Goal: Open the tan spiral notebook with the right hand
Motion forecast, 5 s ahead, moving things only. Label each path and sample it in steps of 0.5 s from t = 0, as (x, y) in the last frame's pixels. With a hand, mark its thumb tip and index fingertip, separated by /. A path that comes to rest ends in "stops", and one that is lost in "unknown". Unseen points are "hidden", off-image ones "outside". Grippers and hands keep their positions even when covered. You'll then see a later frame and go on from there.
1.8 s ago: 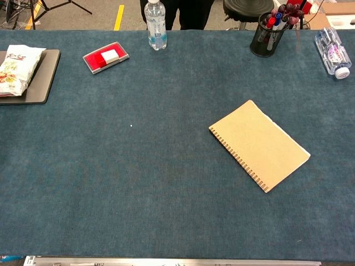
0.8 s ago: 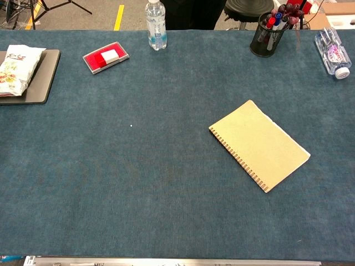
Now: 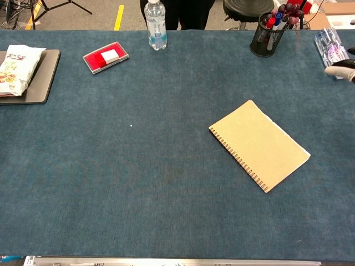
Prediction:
right five-fingered robot hand: (354, 114)/(325, 70) (344, 132)/(314, 92) (328, 142)/(299, 105) (313, 147)/(285, 111) (304, 150)/(275, 116) (296, 158)/(265, 123) (287, 167)/(256, 130) (300, 152)/(271, 116) (308, 151)/(279, 114) (308, 154)/(280, 117) (304, 158)/(277, 122)

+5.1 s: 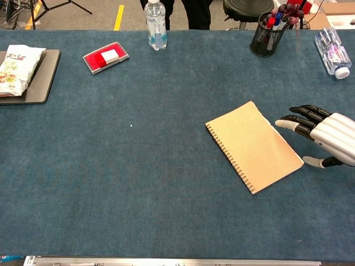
tan spiral notebook: (254, 146) (251, 146) (245, 147) (239, 148) (237, 149) (237, 149) (237, 149) (237, 149) (237, 149) (237, 148) (232, 147)
right five-fingered robot hand: (303, 158)/(276, 122) (297, 163)/(270, 127) (288, 168)/(261, 135) (278, 176)/(250, 142) (281, 174)/(252, 137) (297, 148)/(257, 114) (287, 148)/(247, 117) (278, 153)/(241, 122) (273, 153)/(237, 121) (268, 154)/(233, 124) (262, 152)/(230, 124)

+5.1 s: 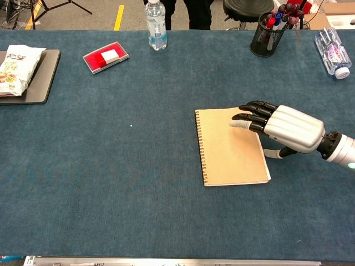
tan spiral notebook: (231, 147) (228, 144) (227, 144) (230, 145) (239, 146) (263, 154) (295, 157) (293, 160) (292, 162) (278, 165) (266, 170)
right five-fingered robot hand: (261, 151)/(230, 124) (257, 146)/(230, 126) (256, 143)/(237, 134) (258, 140)/(243, 137) (267, 137)/(252, 136) (291, 142)/(280, 143) (314, 144)/(303, 146) (296, 144)/(284, 144) (282, 144)/(259, 137) (261, 150)/(234, 126) (244, 156)/(216, 126)

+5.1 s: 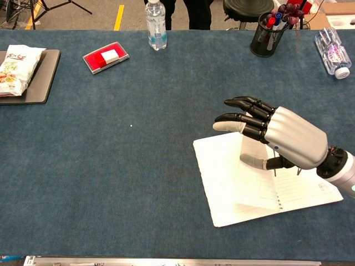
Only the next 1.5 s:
right five-fingered robot hand: (240, 157)/(213, 127) (234, 157)/(208, 125) (254, 145)/(227, 113) (280, 133)/(251, 100)

